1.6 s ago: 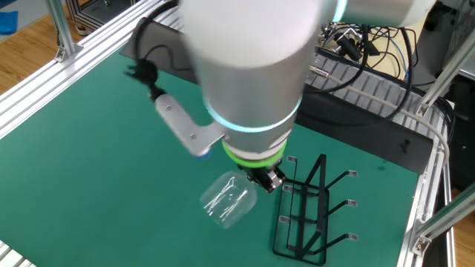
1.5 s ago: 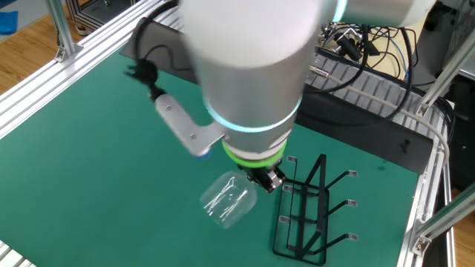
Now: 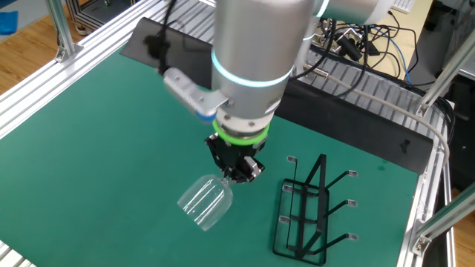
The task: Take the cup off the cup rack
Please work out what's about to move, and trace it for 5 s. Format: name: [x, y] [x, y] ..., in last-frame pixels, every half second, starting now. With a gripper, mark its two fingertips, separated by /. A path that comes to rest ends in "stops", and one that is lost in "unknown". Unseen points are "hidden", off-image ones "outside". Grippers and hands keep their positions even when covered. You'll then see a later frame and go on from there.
clear wine glass: [209, 198] [207, 202] [205, 207] [204, 212] [204, 214] [203, 216] [203, 215] [204, 212] [204, 209] [204, 213] [204, 214]
black robot gripper: [224, 177]/[230, 181] [221, 181]/[227, 186] [219, 187]/[225, 191] [219, 193]/[225, 197] [219, 196]/[225, 200] [219, 199]/[225, 203] [218, 198]/[224, 203] [219, 194]/[225, 198] [219, 191]/[225, 195] [218, 194]/[224, 198] [219, 195]/[224, 199]

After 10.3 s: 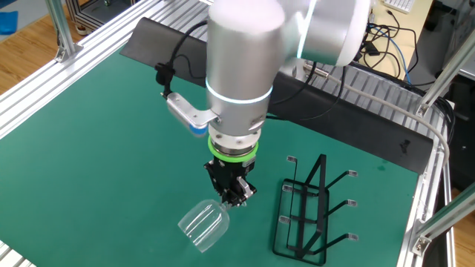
clear wine glass: [209, 220] [209, 218] [209, 219] [209, 220] [210, 221] [211, 222] [211, 223] [212, 223] [213, 225] [216, 229] [216, 229]
black robot gripper: [223, 202]/[229, 206] [223, 200]/[229, 204] [223, 200]/[229, 204] [223, 201]/[229, 206] [223, 203]/[229, 207] [224, 205]/[230, 209] [225, 206]/[231, 210] [226, 207]/[232, 211] [225, 207]/[234, 212] stops

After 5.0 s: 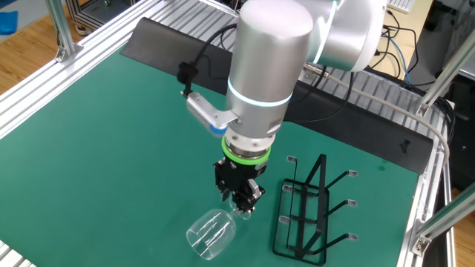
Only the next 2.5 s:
black robot gripper: [223, 200]/[237, 211] [224, 195]/[238, 209] [226, 196]/[240, 212] [227, 194]/[243, 210] [226, 186]/[242, 202] [221, 188]/[237, 204]

